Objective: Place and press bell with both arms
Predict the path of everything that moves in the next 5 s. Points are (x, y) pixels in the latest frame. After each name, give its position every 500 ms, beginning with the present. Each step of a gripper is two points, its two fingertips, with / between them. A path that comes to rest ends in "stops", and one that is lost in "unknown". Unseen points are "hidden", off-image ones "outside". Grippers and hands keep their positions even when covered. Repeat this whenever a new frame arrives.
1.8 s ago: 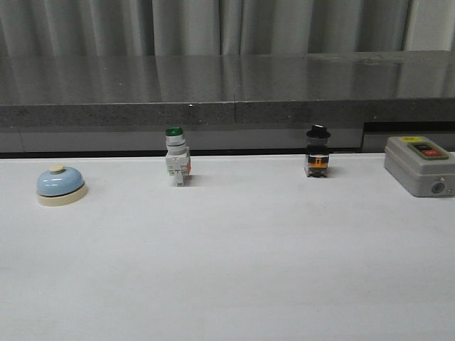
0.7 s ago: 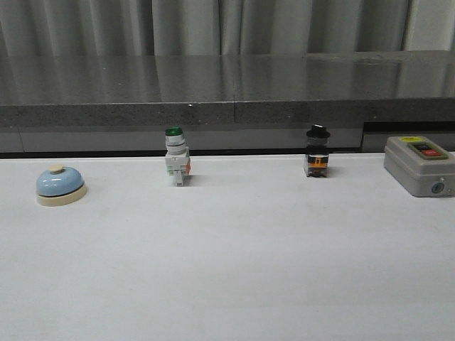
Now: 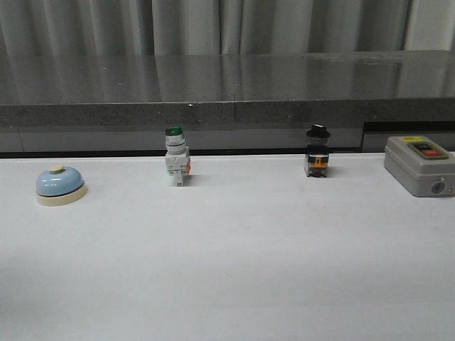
blue bell with cream base: (61, 186) (61, 186) (61, 186) (61, 186) (65, 175) (71, 157) (116, 141) (187, 125) (215, 168) (219, 191) (219, 194)
robot's left gripper: outside outside/(4, 94) (34, 141)/(79, 143) (41, 174)/(85, 174) (44, 200)/(88, 199) (53, 196)/(85, 195) (85, 110)/(116, 109) (173, 119)/(203, 121) (204, 179)/(235, 183) (202, 192)/(236, 198) (209, 163)/(234, 166)

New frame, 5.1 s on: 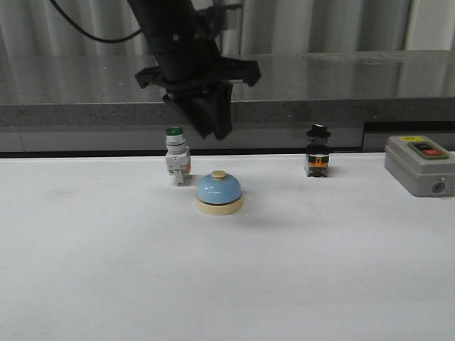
robot's left gripper: (213, 143)/(228, 145) (201, 53)/(201, 53) outside outside outside stops

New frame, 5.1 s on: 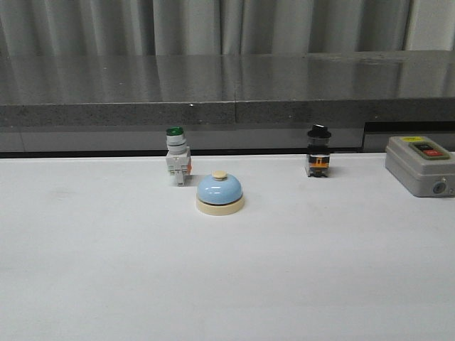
robot's right gripper: outside (431, 50)/(431, 50) (257, 105)/(257, 105) (214, 145)/(214, 145) (221, 183)/(221, 183) (225, 127)/(225, 127) (330, 95)/(330, 95) outside outside stops

